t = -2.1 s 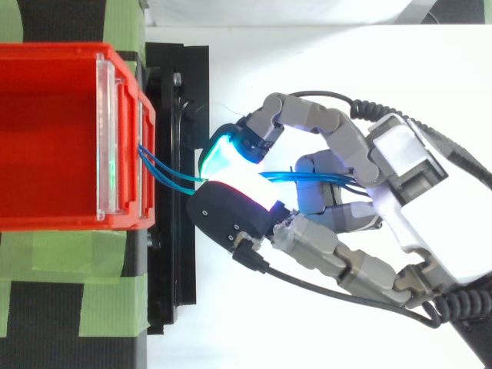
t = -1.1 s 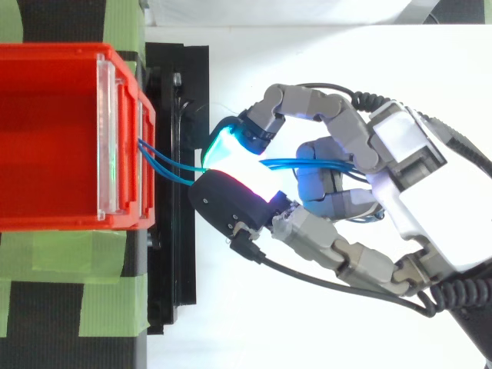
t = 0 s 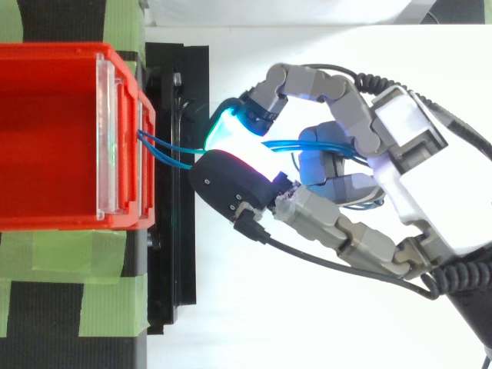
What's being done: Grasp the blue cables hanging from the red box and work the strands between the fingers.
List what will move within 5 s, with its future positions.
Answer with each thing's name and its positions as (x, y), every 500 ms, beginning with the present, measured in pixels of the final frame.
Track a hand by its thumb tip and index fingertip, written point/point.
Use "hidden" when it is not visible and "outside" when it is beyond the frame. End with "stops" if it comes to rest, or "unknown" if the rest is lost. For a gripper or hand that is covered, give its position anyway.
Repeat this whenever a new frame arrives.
blue cable bundle: (248, 151) (249, 146) (249, 149) (249, 146) (250, 131) (251, 110) (251, 110) (251, 111) (251, 124) (248, 141) (239, 185)
robot hand: (198, 158)/(218, 152) (205, 149)/(215, 147) (199, 153)/(213, 150) (196, 153)/(217, 149) (196, 133)/(213, 131) (198, 102)/(204, 103) (196, 109)/(214, 102) (195, 115)/(218, 102) (193, 148)/(212, 103) (189, 179)/(207, 119) (180, 245)/(190, 180)

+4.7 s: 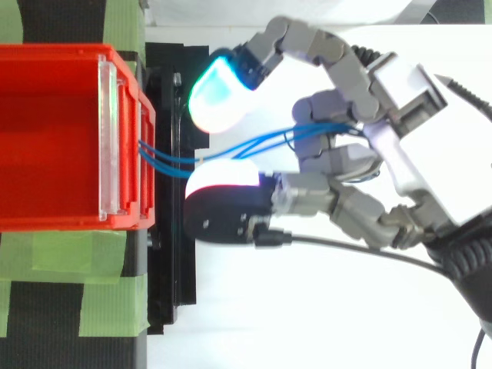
blue cable bundle: (246, 148) (234, 210) (231, 214) (230, 207) (230, 199) (228, 201) (229, 208) (231, 210) (232, 209) (226, 232) (212, 264)
robot hand: (187, 191)/(204, 127) (175, 281)/(181, 215) (177, 272)/(185, 220) (175, 260)/(185, 213) (173, 248)/(183, 203) (168, 254)/(180, 209) (166, 263)/(177, 218) (167, 250)/(172, 214) (169, 240)/(171, 208) (162, 276)/(172, 232) (152, 310)/(162, 273)

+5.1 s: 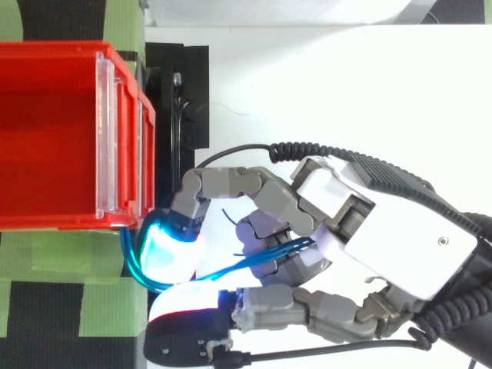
blue cable bundle: (209, 270) (208, 267) (207, 264) (207, 265) (213, 258) (222, 245) (241, 216) (263, 189) (269, 177) (268, 177) (261, 193)
robot hand: (150, 315)/(159, 281) (149, 309)/(158, 279) (149, 304)/(156, 276) (151, 306)/(155, 277) (161, 296)/(165, 272) (177, 273)/(182, 260) (207, 238)/(209, 226) (233, 213)/(226, 197) (241, 202)/(221, 176) (233, 206)/(218, 187) (217, 224)/(198, 214)

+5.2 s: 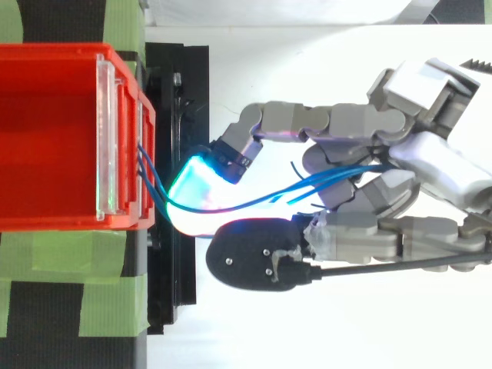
blue cable bundle: (257, 203) (258, 215) (261, 220) (263, 219) (263, 215) (263, 214) (266, 212) stops
robot hand: (209, 234)/(185, 227) (224, 261)/(199, 241) (243, 290)/(222, 252) (220, 261)/(233, 255) (217, 253)/(234, 247) (217, 254)/(234, 246) (226, 245)/(244, 240) (233, 244)/(253, 235) (236, 243)/(257, 233) stops

